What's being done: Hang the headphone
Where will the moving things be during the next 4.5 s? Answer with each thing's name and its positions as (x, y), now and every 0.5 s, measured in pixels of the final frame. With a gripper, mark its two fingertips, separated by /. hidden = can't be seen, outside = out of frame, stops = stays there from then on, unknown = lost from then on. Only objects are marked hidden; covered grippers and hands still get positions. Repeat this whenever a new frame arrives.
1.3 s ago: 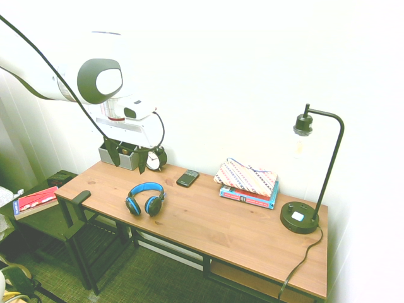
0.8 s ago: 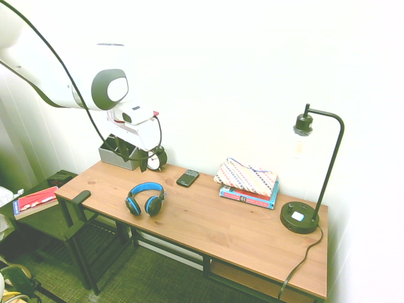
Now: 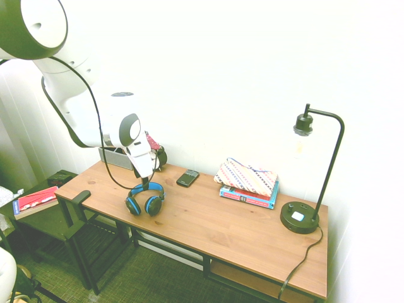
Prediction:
blue and black headphones: (145, 199) (146, 200) (146, 200) (146, 201) (136, 184) (81, 197) (70, 223) (68, 236) (71, 240) (77, 243)
gripper: (146, 188)/(139, 177) (147, 191)/(140, 180) (145, 191)/(142, 186) (144, 190)/(143, 189) (124, 167)/(124, 166) (67, 179)/(66, 178) (44, 215)/(44, 215) (53, 228)/(52, 228) (55, 229)/(55, 229) (58, 225)/(52, 224)

